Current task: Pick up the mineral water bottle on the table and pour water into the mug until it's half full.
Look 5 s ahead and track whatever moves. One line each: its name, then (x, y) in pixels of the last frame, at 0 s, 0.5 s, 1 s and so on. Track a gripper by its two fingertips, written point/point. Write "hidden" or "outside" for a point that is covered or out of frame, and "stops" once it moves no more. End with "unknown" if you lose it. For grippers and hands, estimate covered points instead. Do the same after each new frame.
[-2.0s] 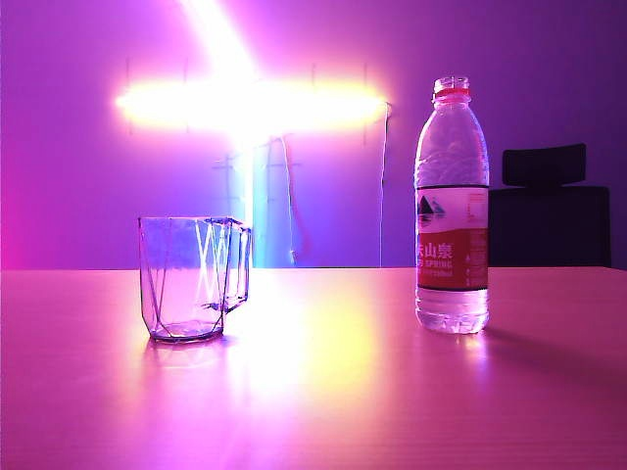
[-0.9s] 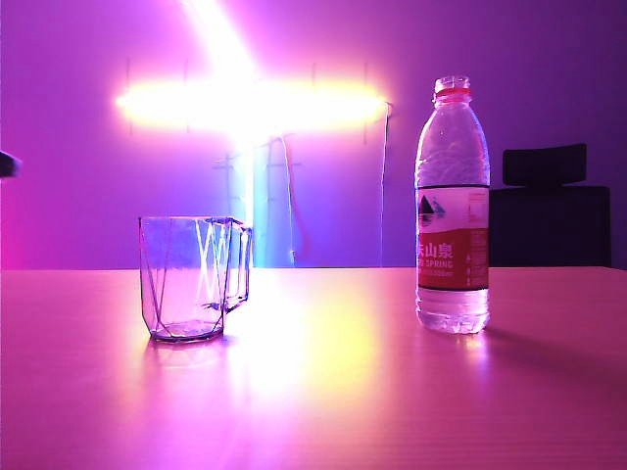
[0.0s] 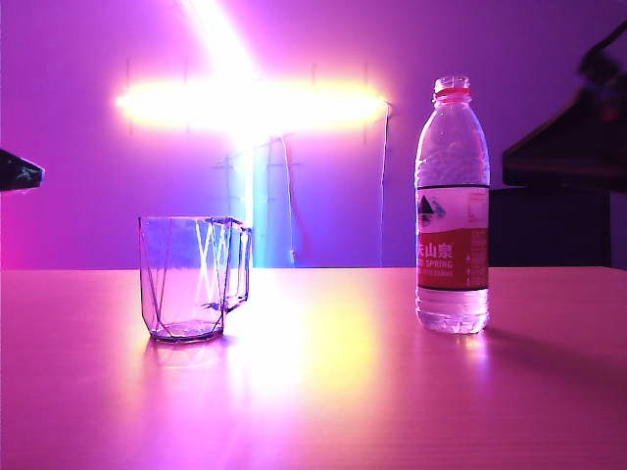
clear water bottle with red label: (453, 207) (453, 207) (453, 207) (450, 206) (448, 206) (359, 147) (308, 160) (309, 187) (301, 185) (314, 189) (321, 187)
robot's left gripper: (40, 173)/(40, 173) (40, 173)/(40, 173) (40, 173)/(40, 173) (40, 173)/(40, 173) (38, 174)/(38, 174) outside stops
robot's right gripper: (512, 154)/(576, 175) (442, 221)/(498, 231) (415, 221)/(466, 232) (412, 227)/(453, 238) (418, 228)/(447, 235) (330, 181)/(359, 181) (301, 197)/(323, 170) (310, 222)/(324, 188) (308, 222)/(315, 184) (327, 222)/(326, 182) (336, 218)/(334, 177)

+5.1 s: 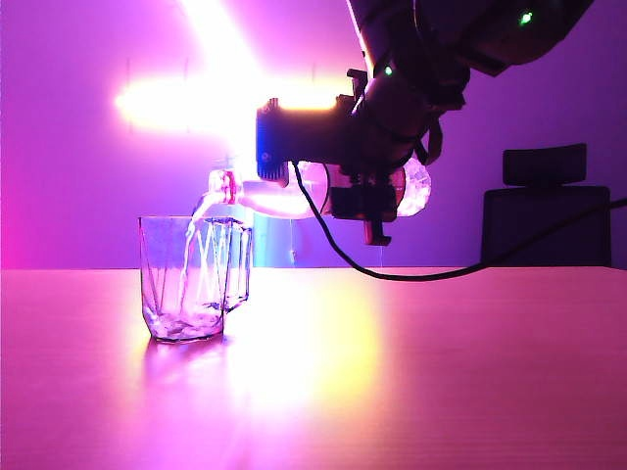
clear water bottle with red label: (322, 187) (325, 180) (326, 178) (325, 177) (316, 172) (308, 163) (371, 179) (435, 194) (445, 201) (448, 205) (450, 207)
robot's right gripper: (338, 217)/(335, 177) (341, 206)/(338, 165) (342, 205)/(339, 164) (342, 205)/(339, 164) (329, 204)/(329, 162) (308, 196)/(330, 162) (343, 175)/(386, 175) (412, 221)/(457, 228) (405, 223)/(457, 231) (409, 240)/(483, 251) (448, 212)/(525, 232)

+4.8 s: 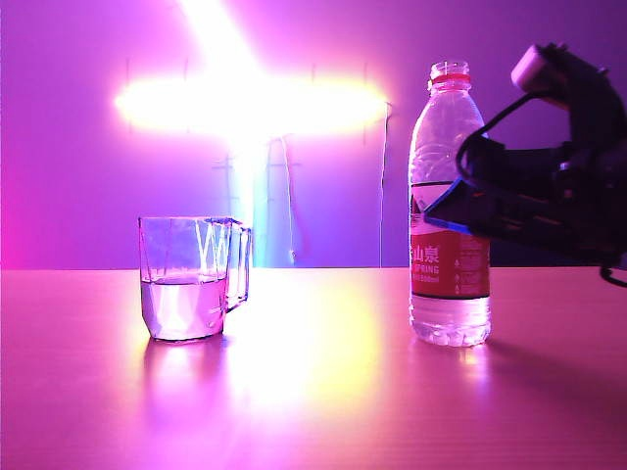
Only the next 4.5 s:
robot's right gripper: (427, 218)/(502, 236) (469, 135)/(542, 172) (486, 55)/(487, 57) (492, 34)/(494, 35) (492, 37)/(493, 39) outside outside outside outside outside

